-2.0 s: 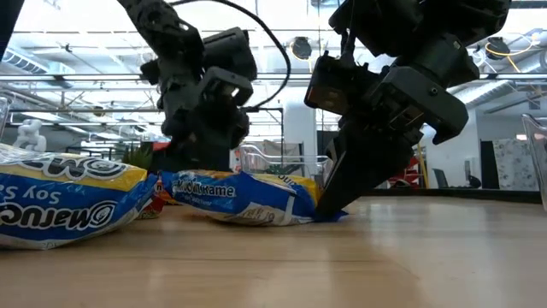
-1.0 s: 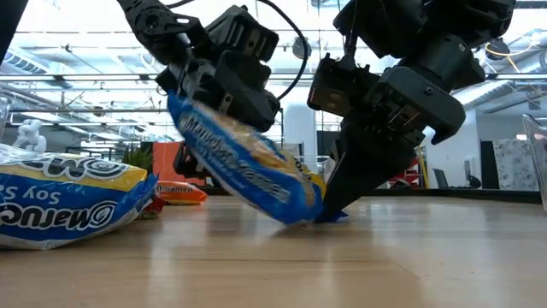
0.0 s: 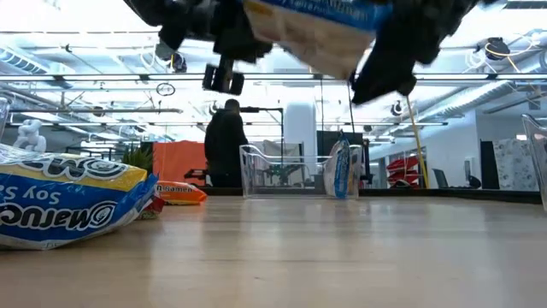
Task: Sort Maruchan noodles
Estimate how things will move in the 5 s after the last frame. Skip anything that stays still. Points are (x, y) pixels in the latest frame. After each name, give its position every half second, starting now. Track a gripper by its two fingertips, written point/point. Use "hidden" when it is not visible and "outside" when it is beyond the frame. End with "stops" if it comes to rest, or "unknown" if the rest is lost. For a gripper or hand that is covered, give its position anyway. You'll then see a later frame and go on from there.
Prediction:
blue Maruchan ramen packet: (315, 24) (293, 35) (290, 54) (298, 69) (290, 131) (279, 186) stops
robot's left gripper: (284, 37)/(289, 17) (287, 12)/outside (290, 36)/(293, 27) (305, 50)/(308, 42) (296, 56)/(301, 49) (299, 86)/(305, 79) (262, 92)/(269, 85) (196, 115)/(203, 110) (141, 140)/(150, 136) (98, 166)/(109, 161) (123, 182)/(132, 176)
robot's right gripper: (353, 92)/(354, 103) (380, 62)/(383, 71) (404, 64)/(402, 74) (407, 52)/(405, 63) (405, 59)/(404, 68) (402, 61)/(402, 71) (403, 64)/(404, 74) (404, 66)/(406, 76) (390, 42)/(395, 58) (381, 48)/(386, 64) (358, 46)/(363, 62)

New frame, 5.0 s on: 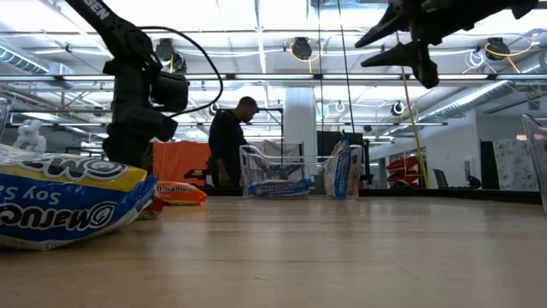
orange Maruchan ramen packet: (159, 192) (159, 192) (163, 192) (162, 189) (158, 184) (158, 181) (161, 176) (167, 171) (174, 166) (179, 163) (181, 163)
red Maruchan ramen packet: (107, 198) (107, 198) (107, 198) (107, 198) (107, 198) (107, 198) (108, 199) (113, 200) (120, 201) stops
blue Maruchan ramen packet: (53, 197) (53, 197) (53, 197) (53, 197) (53, 197) (53, 197) (48, 198) (44, 199) (42, 199) (40, 200) (37, 200)
robot's left gripper: (123, 182)/(132, 176) (120, 191)/(126, 183) (107, 190)/(109, 180) (103, 185)/(103, 184) (115, 164)/(115, 164) (107, 159)/(107, 159) (116, 152)/(116, 152) (135, 132)/(135, 132) (148, 120)/(148, 120) (155, 119)/(155, 119) (156, 118)/(156, 118)
robot's right gripper: (358, 46)/(363, 62) (349, 45)/(354, 63) (349, 43)/(354, 61) (349, 44)/(354, 61) (339, 27)/(343, 47) (240, 30)/(247, 48) (213, 105)/(225, 128) (199, 135)/(212, 155) (196, 114)/(205, 136) (206, 125)/(206, 153) (199, 124)/(198, 153)

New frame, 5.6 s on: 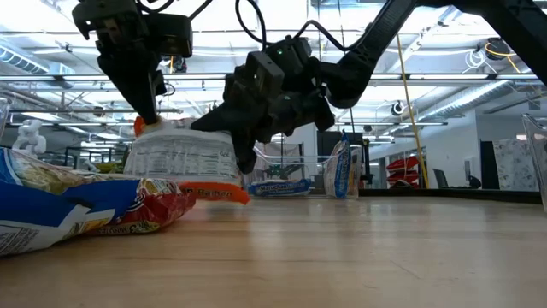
orange Maruchan ramen packet: (184, 163) (192, 153) (231, 112) (325, 37) (396, 2) hidden hidden hidden hidden hidden hidden
robot's left gripper: (153, 124)/(153, 124) (155, 125)/(155, 125) (157, 106)/(161, 89) (171, 99)/(178, 82) (181, 107)/(190, 96) (188, 109)/(199, 95) (172, 104)/(184, 82) (117, 84)/(126, 48) (61, 138)/(74, 119) (54, 181)/(65, 169) (30, 179)/(42, 167)
robot's right gripper: (198, 122)/(196, 138) (201, 116)/(200, 133) (231, 84)/(230, 102) (317, 1)/(320, 22) outside outside outside outside outside outside outside

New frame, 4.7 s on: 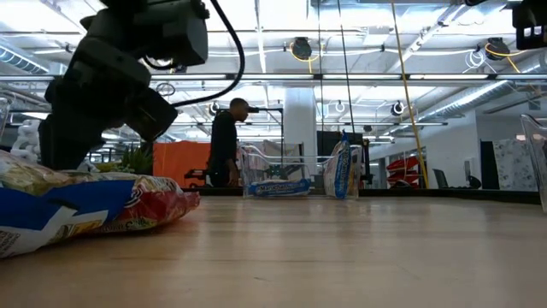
red Maruchan ramen packet: (117, 202) (122, 201) (127, 200) (172, 185) (217, 170) (239, 159) (246, 151) (254, 143) (258, 110) (261, 61) (264, 12)
robot's left gripper: (48, 191)/(58, 181) (29, 190)/(38, 180) (48, 215)/(53, 206) (151, 180)/(151, 180) (202, 129)/(202, 129) (224, 87)/(224, 86) (225, 86)/(225, 86) (231, 90)/(231, 90) (218, 83)/(230, 40) (233, 5)/outside outside
robot's right gripper: outside outside/(545, 11) outside/(541, 13) outside/(463, 8) (338, 1)/(341, 50) (260, 71)/(261, 136) (270, 95)/(253, 163) (268, 89)/(258, 121) (264, 45)/(257, 77) (272, 12)/(267, 41) outside/(262, 5)

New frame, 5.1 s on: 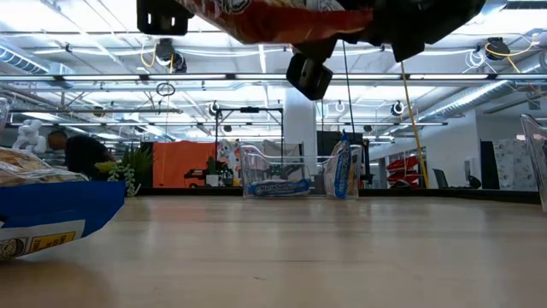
red Maruchan ramen packet: (265, 2) (271, 1) (281, 0) (280, 0) (273, 0) hidden hidden hidden hidden hidden hidden
robot's left gripper: outside (242, 21)/outside (257, 23)/outside (246, 35)/outside (249, 10)/outside outside outside outside outside outside outside
robot's right gripper: outside/(262, 6) outside/(264, 9) outside outside outside outside outside/(287, 11) outside/(299, 32) outside/(310, 37) stops

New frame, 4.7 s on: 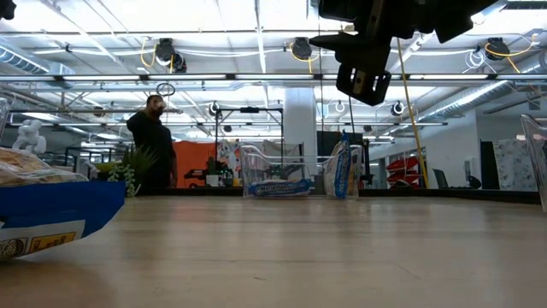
blue Maruchan ramen packet: (21, 204) (21, 204) (21, 204) (21, 204) (21, 204) (21, 204) (13, 209) (12, 212) (25, 207) (95, 174) (203, 145)
robot's left gripper: outside outside outside (79, 23)/outside (84, 24)/outside (82, 22)/outside (85, 23)/outside (92, 21)/outside (108, 30)/outside (125, 50)/(130, 3) (179, 57)/(175, 4)
robot's right gripper: outside/(314, 36) outside/(314, 36) outside outside outside/(152, 30) (108, 81)/(137, 148) (47, 161)/(93, 201) (47, 179)/(77, 199) (124, 236)/(124, 236) (196, 108)/(196, 108) (246, 75)/(246, 75)

